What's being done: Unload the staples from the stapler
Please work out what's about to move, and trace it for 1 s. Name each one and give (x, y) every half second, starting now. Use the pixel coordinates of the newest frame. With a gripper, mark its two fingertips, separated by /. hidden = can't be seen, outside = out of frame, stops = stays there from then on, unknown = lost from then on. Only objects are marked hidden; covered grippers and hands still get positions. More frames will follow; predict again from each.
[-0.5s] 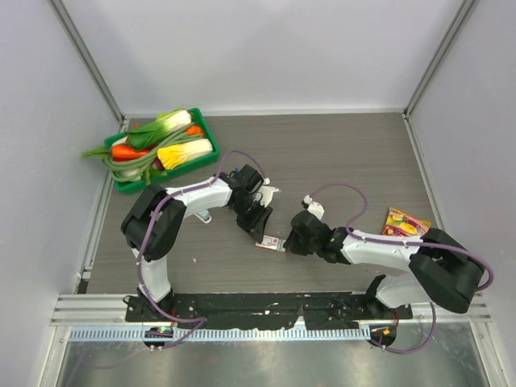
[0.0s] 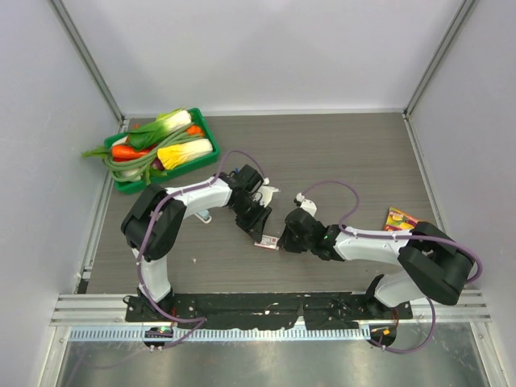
robot's left gripper: (257, 238)/(261, 241) (251, 238)/(258, 243) (237, 201)/(250, 213)
robot's right gripper: (279, 244)/(279, 244) (276, 239)/(287, 240) (283, 226)/(295, 226)

